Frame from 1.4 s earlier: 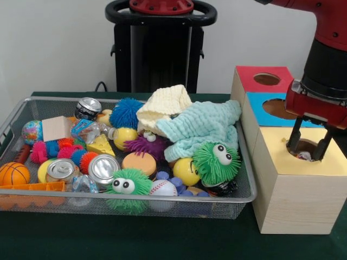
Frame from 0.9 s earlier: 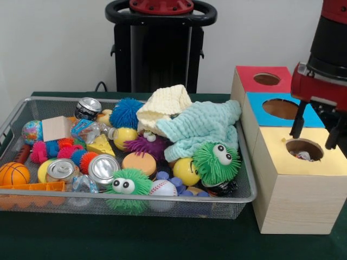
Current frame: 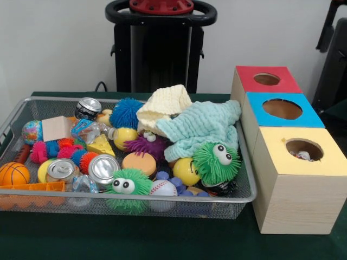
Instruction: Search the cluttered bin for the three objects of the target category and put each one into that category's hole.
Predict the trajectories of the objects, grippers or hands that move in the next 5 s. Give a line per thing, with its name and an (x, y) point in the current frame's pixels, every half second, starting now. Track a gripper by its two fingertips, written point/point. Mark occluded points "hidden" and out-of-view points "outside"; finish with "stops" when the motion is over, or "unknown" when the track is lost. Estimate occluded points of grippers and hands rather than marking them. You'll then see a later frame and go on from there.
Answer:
gripper: outside/(322, 49) outside/(315, 27) (279, 38)/(241, 30) (255, 53)/(219, 44) (272, 99)/(235, 92) (286, 135)/(248, 128) (279, 108)/(238, 102) (176, 87)/(136, 83) (122, 60)/(85, 54) (162, 53)/(127, 49) (208, 80)/(171, 78)

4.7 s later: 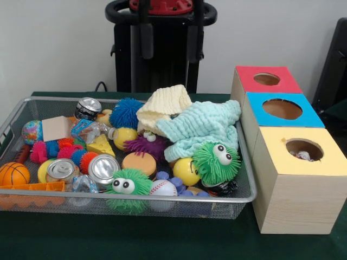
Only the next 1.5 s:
gripper: (183, 59)/(146, 56) (219, 93)/(184, 91) (227, 97)/(192, 95) (237, 88)/(201, 86)

